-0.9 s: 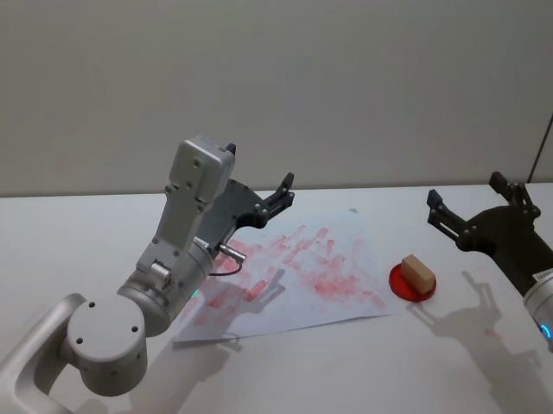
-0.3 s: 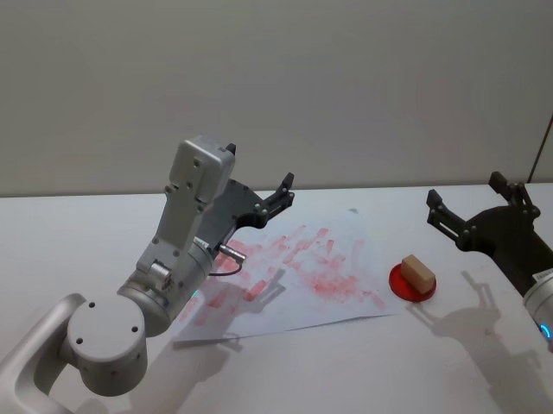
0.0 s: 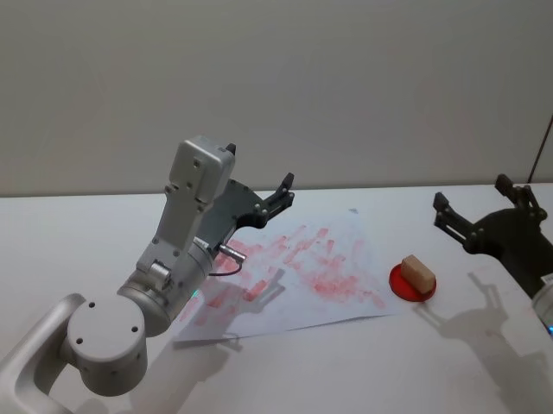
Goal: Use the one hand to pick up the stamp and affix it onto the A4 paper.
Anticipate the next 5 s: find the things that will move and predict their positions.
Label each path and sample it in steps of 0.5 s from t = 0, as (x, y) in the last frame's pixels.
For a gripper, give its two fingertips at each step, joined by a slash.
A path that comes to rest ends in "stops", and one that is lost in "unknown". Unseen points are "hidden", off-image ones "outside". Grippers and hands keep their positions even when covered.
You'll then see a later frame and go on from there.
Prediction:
wooden block stamp: (418, 274) (418, 274) (418, 274) (418, 274) (418, 274) (418, 274) (419, 274) (417, 265) (398, 240) (359, 224) (336, 245)
robot's right gripper: (438, 201)/(496, 183) (469, 238)/(524, 222) (453, 263)/(500, 243) (422, 274)/(464, 251) (402, 283)/(442, 259) (397, 284)/(433, 262) (404, 279)/(422, 267) (409, 274)/(418, 269) (393, 241)/(402, 235) (347, 225)/(355, 218) (325, 253)/(332, 246)

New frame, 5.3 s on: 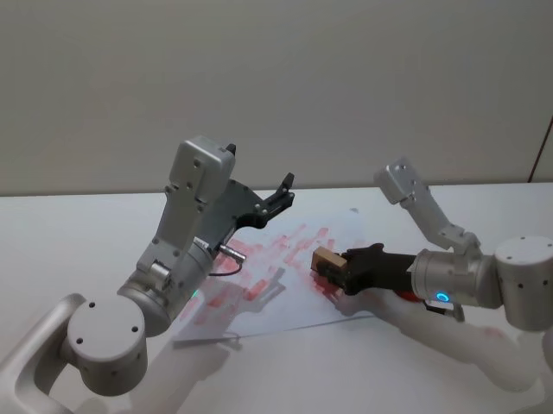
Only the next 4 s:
wooden block stamp: (328, 264) (326, 270) (330, 262) (358, 236) (412, 236) (436, 254) (439, 262) (427, 265) (415, 267)
robot's right gripper: (321, 269)/(328, 263) (318, 276)/(325, 269) (319, 269)/(326, 262) (349, 236)/(357, 229) (408, 241)/(417, 235) (427, 260)/(436, 254) (429, 267)/(438, 261) (412, 264)/(420, 258) (396, 269)/(419, 253)

